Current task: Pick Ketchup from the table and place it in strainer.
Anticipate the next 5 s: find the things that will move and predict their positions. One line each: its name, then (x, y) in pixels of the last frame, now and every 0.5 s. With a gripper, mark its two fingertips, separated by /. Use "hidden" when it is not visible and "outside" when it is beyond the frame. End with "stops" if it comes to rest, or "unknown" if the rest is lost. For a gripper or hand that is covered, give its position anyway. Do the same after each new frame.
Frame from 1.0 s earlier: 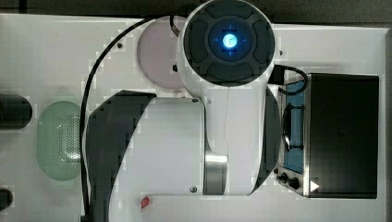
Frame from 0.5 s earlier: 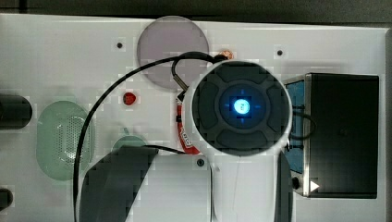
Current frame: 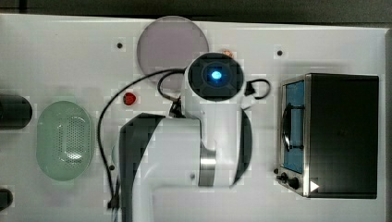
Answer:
red ketchup bottle: hidden hidden hidden hidden (186, 129) (187, 125) hidden (121, 118) (73, 135) (63, 134) (67, 138)
gripper: (218, 132)/(184, 120) (208, 130)/(179, 131) (207, 123)/(179, 126) (204, 135)/(180, 138) (200, 137)/(182, 139) (203, 136)/(183, 138) (197, 120)/(171, 123) (142, 128)/(117, 131) (80, 145)/(56, 148) (60, 146)/(34, 145) (74, 148)/(44, 145)

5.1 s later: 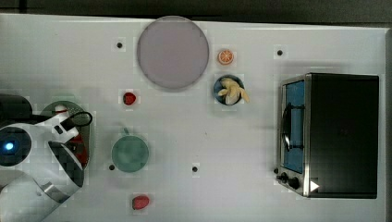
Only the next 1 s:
gripper: (73, 146)/(42, 143) (96, 112)/(60, 100) (194, 105)/(163, 76)

